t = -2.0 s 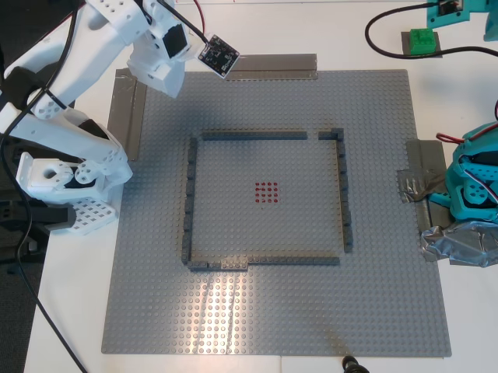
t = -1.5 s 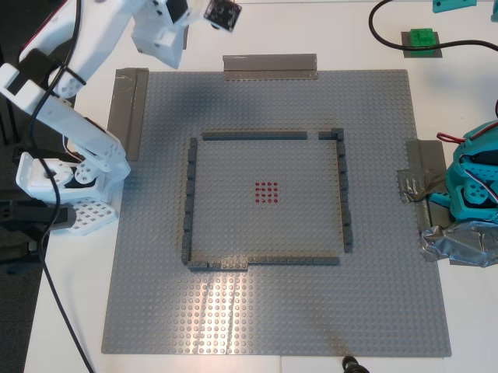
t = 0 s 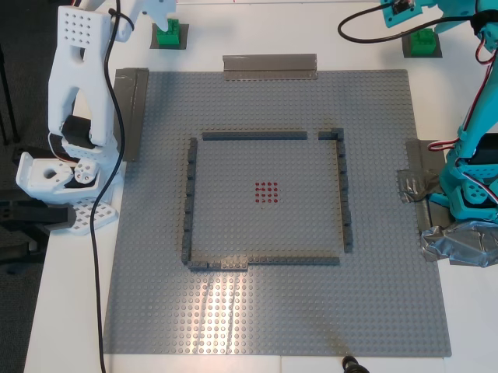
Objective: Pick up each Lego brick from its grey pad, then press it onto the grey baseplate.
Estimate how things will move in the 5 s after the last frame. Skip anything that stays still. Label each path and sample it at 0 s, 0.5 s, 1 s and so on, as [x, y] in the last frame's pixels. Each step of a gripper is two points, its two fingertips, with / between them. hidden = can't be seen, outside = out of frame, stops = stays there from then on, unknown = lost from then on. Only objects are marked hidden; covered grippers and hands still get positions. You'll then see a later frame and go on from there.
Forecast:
green Lego brick: [168, 32] [168, 32] [168, 32] [169, 30] [181, 18] [189, 70] [219, 113] [248, 156] [261, 177] [263, 182] [265, 188]
green Lego brick: [423, 42] [423, 42] [423, 42] [423, 42] [424, 44] [424, 44] [431, 40] [438, 36] [440, 28] [437, 18] [434, 8]
robot's left gripper: [431, 33]/[427, 16] [424, 38]/[420, 22] [422, 41]/[418, 25] [421, 48]/[417, 34] [422, 43]/[420, 36] [422, 43]/[421, 37] [424, 44]/[422, 38] [435, 38]/[434, 33] [449, 20]/[446, 14] [454, 6]/outside [437, 9]/[433, 3]
robot's right gripper: [167, 30]/[170, 14] [171, 30]/[173, 15] [171, 31]/[171, 25] [170, 28]/[170, 22] [183, 15]/[186, 9] [186, 69]/[193, 64] [207, 139]/[216, 137] [245, 168]/[253, 168] [256, 180]/[264, 180] [259, 184]/[267, 183] [259, 188]/[267, 187]

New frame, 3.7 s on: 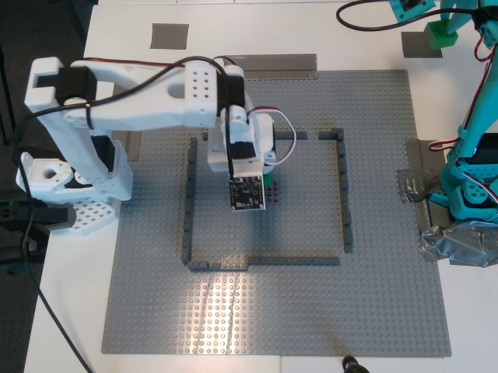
green Lego brick: [260, 173] [262, 179] [263, 185] [267, 190] [268, 190] hidden [267, 190] stops
green Lego brick: [441, 34] [438, 24] [436, 14] [426, 12] hidden hidden [372, 76] [366, 106] [358, 135] [350, 153] [342, 166]
robot's left gripper: [442, 33]/[440, 27] [453, 11]/[450, 5] [453, 6]/outside [428, 12]/[424, 6] [417, 17]/[413, 12] [414, 54]/[409, 48] [389, 67]/[382, 62] [373, 102]/[365, 100] [362, 138]/[354, 138] [356, 167]/[348, 168] [347, 168]/[339, 168]
robot's right gripper: [252, 173]/[261, 173] [255, 182]/[264, 182] [259, 185]/[267, 184] [261, 190]/[269, 189] [262, 190]/[284, 189] [264, 181]/[287, 179] [247, 156]/[250, 156] [205, 89]/[206, 88] [190, 65]/[190, 65] [197, 64]/[197, 63] [195, 61]/[195, 61]

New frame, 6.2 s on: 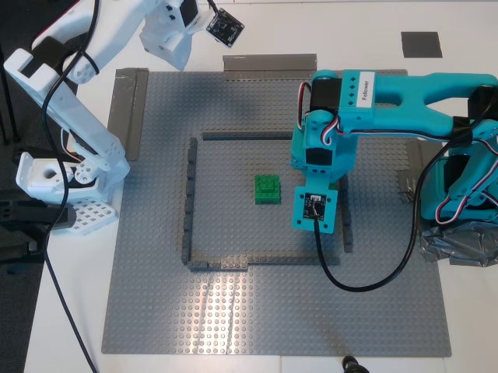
green Lego brick: [324, 183] hidden hidden [301, 190] [297, 186] [295, 186] [294, 186] [294, 188] [296, 190] stops
robot's left gripper: [322, 184]/[314, 183] [307, 190]/[299, 188] [304, 192]/[297, 191] [300, 191]/[293, 190] [295, 183]/[288, 182] [296, 183]/[288, 182] [293, 186]/[285, 185] [294, 186]/[286, 185] [295, 188]/[288, 188] [295, 188]/[288, 188] [300, 188]/[280, 187]

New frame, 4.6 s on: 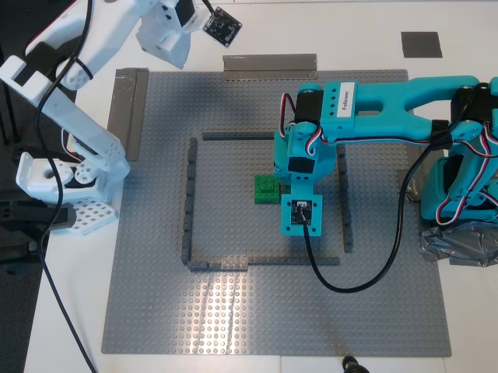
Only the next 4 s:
robot's left gripper: [295, 188]/[288, 188] [300, 187]/[278, 186] [298, 176]/[275, 175] [307, 124]/[299, 122] [370, 22]/[370, 22] [453, 8]/[453, 8] [464, 10]/[464, 10] stops

